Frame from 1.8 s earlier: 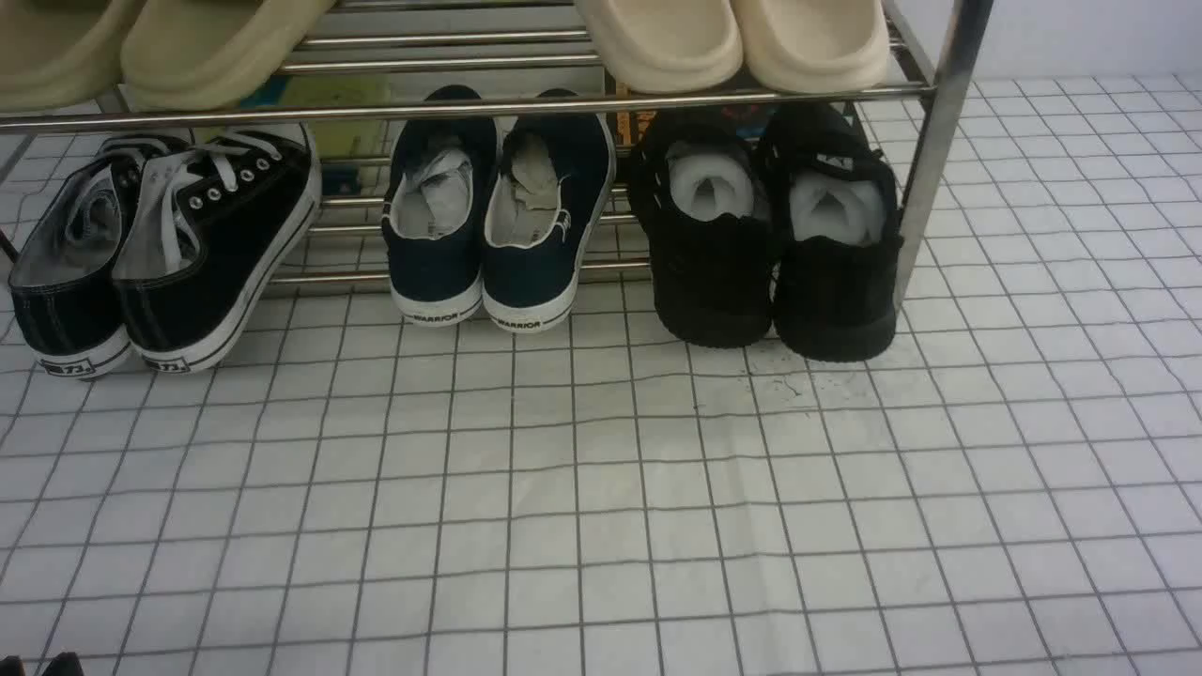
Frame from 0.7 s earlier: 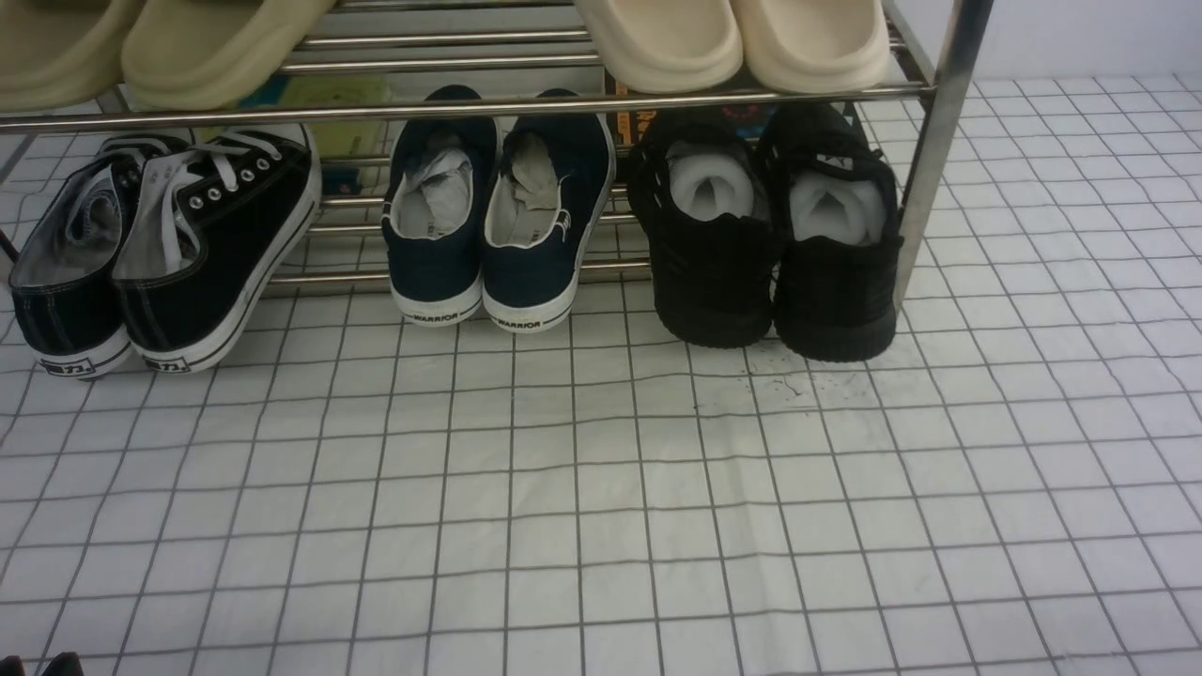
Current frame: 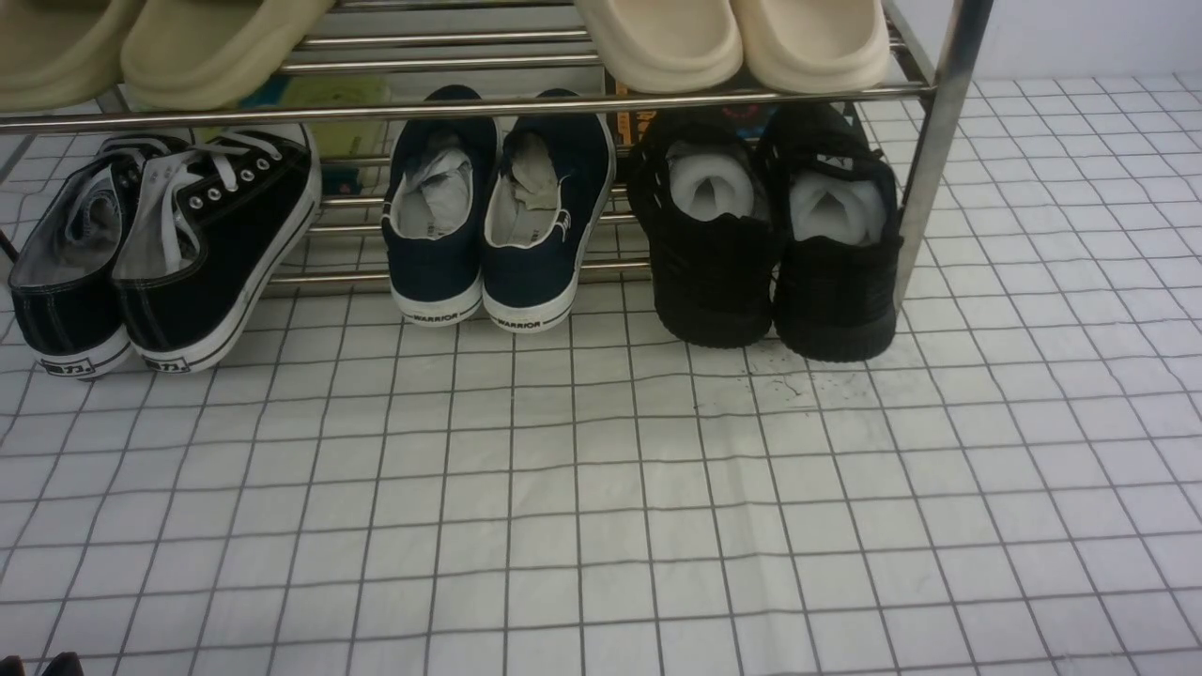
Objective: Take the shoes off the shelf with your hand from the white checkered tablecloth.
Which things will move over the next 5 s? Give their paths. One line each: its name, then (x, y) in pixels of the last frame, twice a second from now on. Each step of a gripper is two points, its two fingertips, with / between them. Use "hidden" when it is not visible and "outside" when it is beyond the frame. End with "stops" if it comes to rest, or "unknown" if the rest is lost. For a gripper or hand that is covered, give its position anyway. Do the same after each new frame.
black knit sneaker: (704, 229) (704, 229) (704, 229) (704, 229) (704, 229) (706, 233) (713, 265) (724, 330) (735, 396) (743, 434) (728, 448)
robot's right gripper: outside outside (1137, 513)/(1139, 513) (714, 348)/(715, 347) (663, 227)/(680, 220) (660, 249)/(702, 226) (673, 231)/(677, 229) (653, 198)/(657, 196) (728, 440)/(733, 438) (722, 396)/(727, 393) (658, 449)/(705, 429)

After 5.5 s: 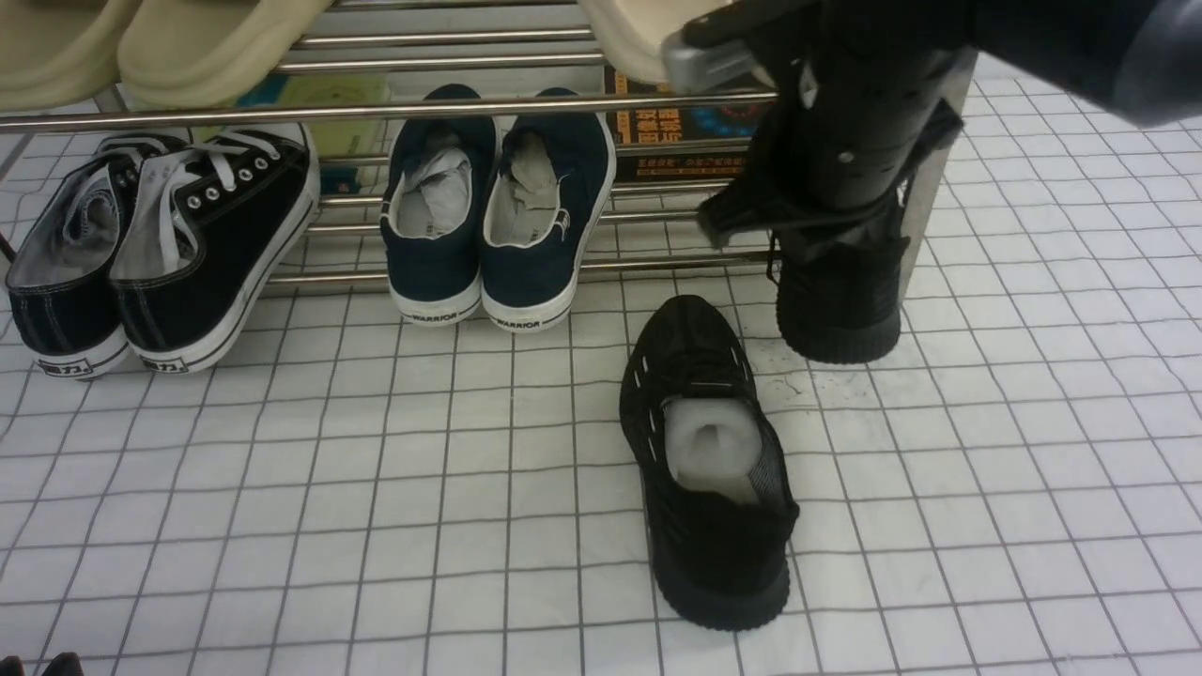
black knit sneaker: (834, 235) (834, 235) (834, 235) (863, 252) (887, 303) (890, 444) (894, 417) (891, 411) (871, 428) stops
robot's right gripper: (787, 253)/(788, 253) (831, 229)/(869, 217) (770, 238)/(818, 220) (814, 249)/(816, 248) (884, 252)/(886, 251) (873, 412)/(876, 411) (879, 379)/(882, 378) (878, 387)/(882, 386) (820, 409)/(859, 398) (973, 195)/(974, 195) (1109, 322)/(1109, 322)

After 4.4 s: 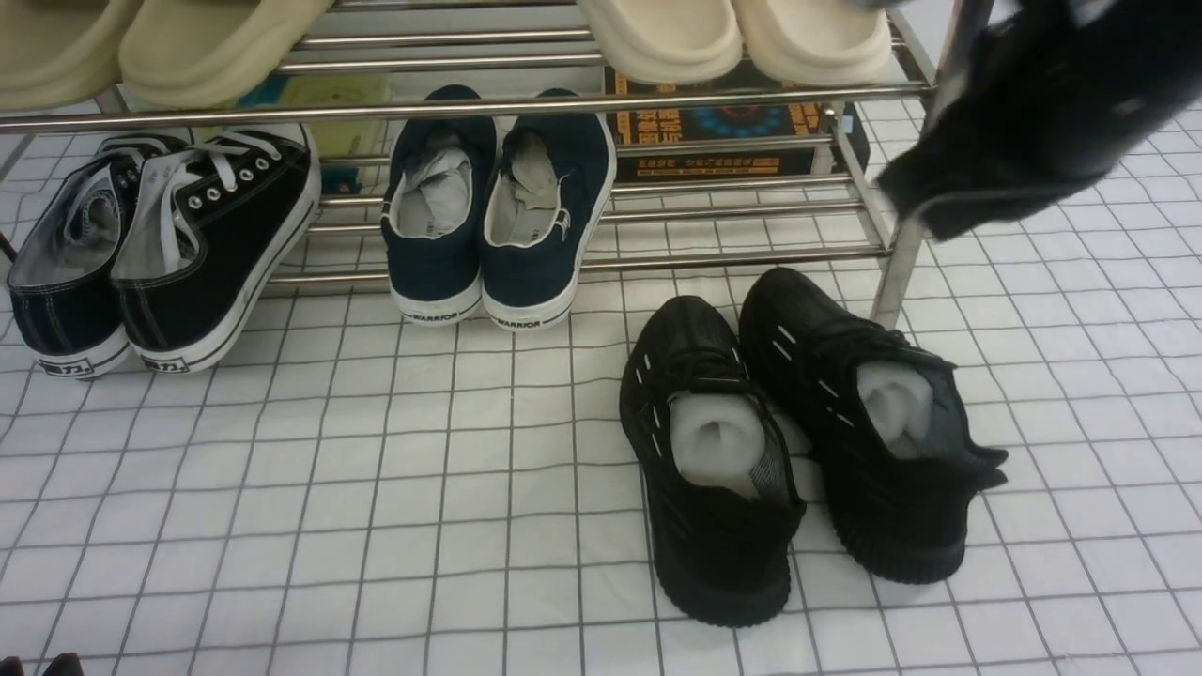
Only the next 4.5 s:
robot's right gripper: (930, 222)/(933, 220) (1137, 302)/(1137, 302) (1054, 391)/(1055, 390) (1050, 417)/(1052, 416) (1169, 460)/(1174, 458) outside outside outside stops

